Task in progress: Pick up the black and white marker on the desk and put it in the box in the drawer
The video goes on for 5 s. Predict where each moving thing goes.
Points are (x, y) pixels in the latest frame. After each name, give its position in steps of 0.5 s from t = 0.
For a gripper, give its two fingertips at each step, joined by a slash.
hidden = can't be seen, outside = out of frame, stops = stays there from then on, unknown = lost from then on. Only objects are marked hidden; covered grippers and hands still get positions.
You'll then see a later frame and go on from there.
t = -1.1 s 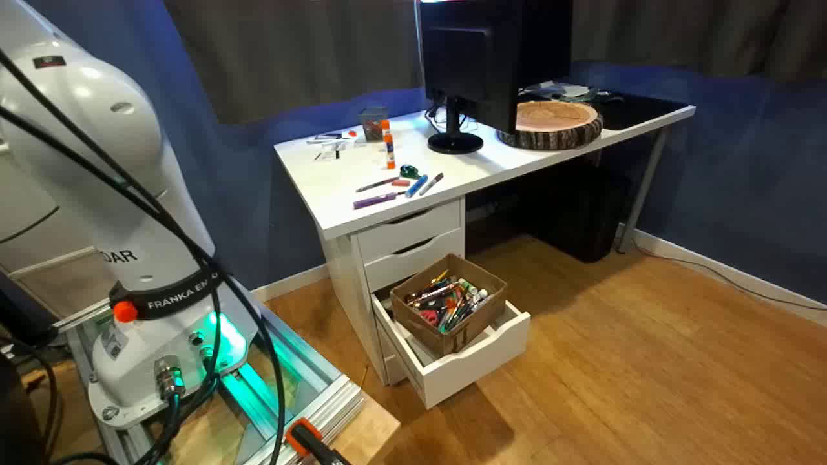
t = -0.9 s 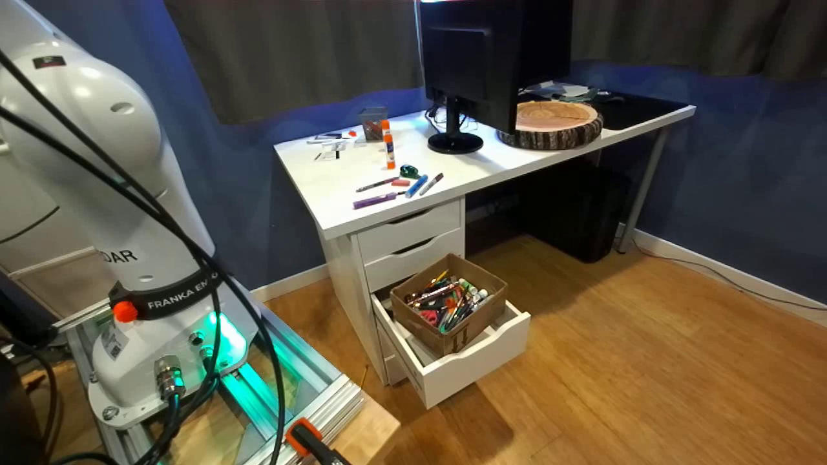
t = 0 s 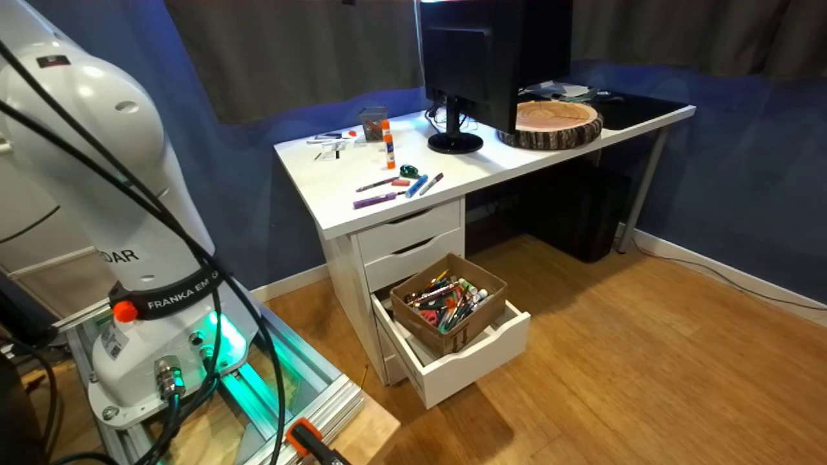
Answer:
gripper: outside/(356, 4) (397, 76)/(355, 79) (422, 123)/(383, 123) (429, 147)/(394, 146) (432, 151)/(398, 149) (440, 172)/(409, 169) (438, 179)/(420, 176) (435, 180)/(421, 177) (435, 182)/(423, 179) stops

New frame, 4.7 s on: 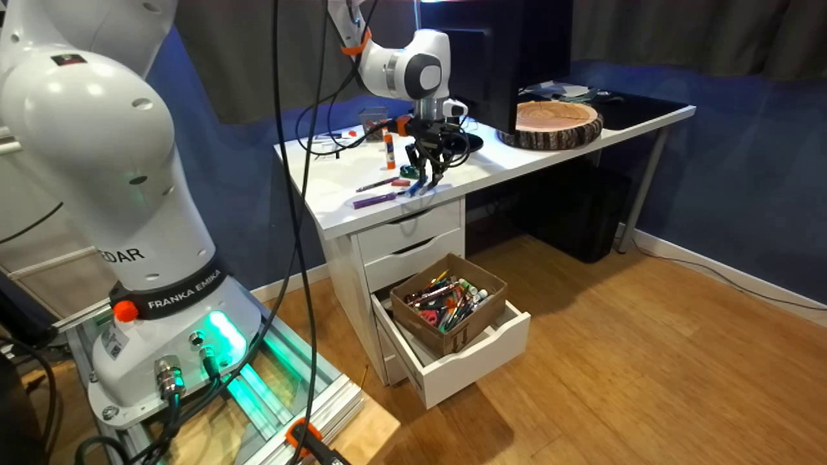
black and white marker: (432, 183) (431, 184) (436, 191) (442, 200) (449, 208) (440, 231) (429, 256) (429, 270) (439, 280) (438, 289) (438, 291)
gripper: (436, 185)/(424, 182) (435, 189)/(425, 186) (433, 188)/(429, 187) (449, 178)/(445, 177) (450, 209)/(446, 207) (428, 256)/(424, 254) (430, 263)/(426, 262) (429, 272)/(425, 271) (440, 283)/(436, 282) (442, 283)/(437, 281) (462, 272)/(442, 262)

